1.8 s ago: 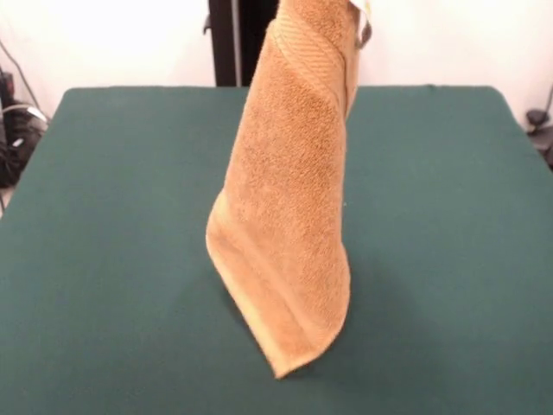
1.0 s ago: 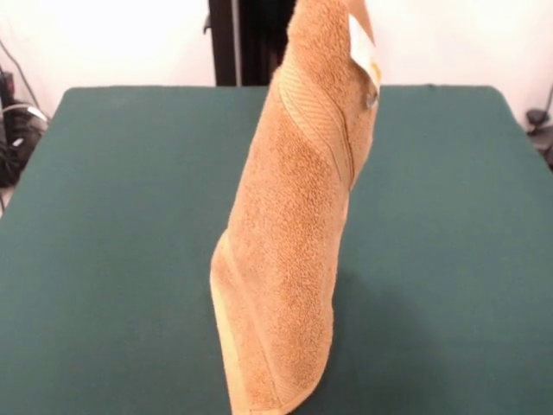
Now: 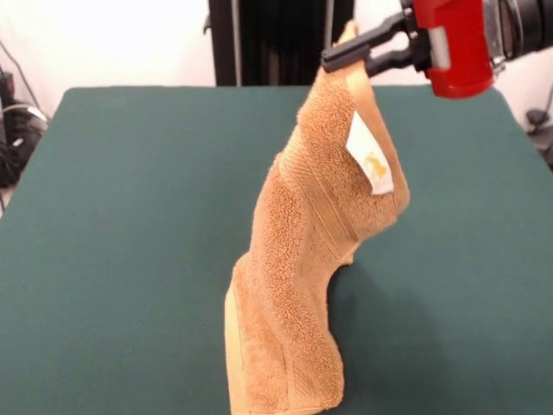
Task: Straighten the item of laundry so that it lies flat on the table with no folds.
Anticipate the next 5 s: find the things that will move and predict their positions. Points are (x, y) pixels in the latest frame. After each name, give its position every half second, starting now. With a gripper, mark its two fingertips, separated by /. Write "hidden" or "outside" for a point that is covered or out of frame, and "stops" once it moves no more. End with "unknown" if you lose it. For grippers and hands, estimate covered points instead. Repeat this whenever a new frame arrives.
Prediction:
orange towel: (309, 239) (319, 245) (402, 272) (377, 232) (220, 183) (297, 143) (403, 115) (344, 88) (199, 70) (335, 95) (252, 177)
red and black gripper: (324, 62)/(347, 74) (367, 83)/(391, 92) (448, 85)/(480, 89) (448, 50)/(493, 52) outside outside outside outside outside outside outside

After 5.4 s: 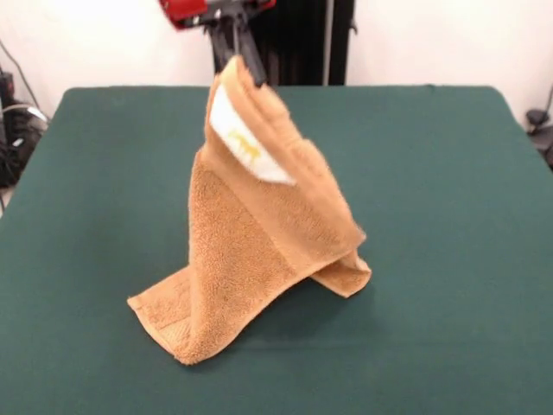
orange towel: (251, 235) (241, 254) (241, 266) (239, 267) (175, 224) (70, 168) (22, 121) (22, 121) (59, 114) (200, 163) (225, 156)
red and black gripper: (232, 86)/(261, 84) (219, 147)/(247, 143) (219, 183)/(246, 178) (191, 186)/(217, 183) (85, 145)/(109, 145) outside outside outside outside outside outside

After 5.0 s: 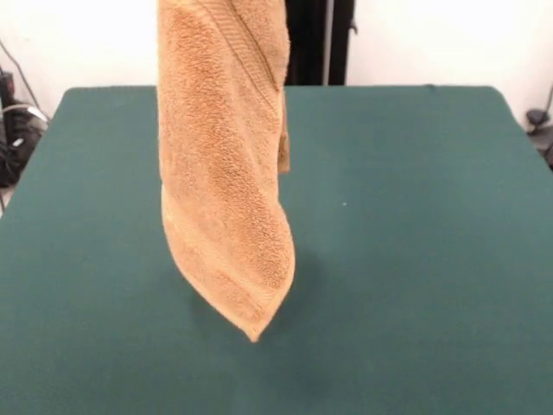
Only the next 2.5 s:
orange towel: (225, 156) (131, 130) (94, 93) (126, 90) (198, 96) (244, 90)

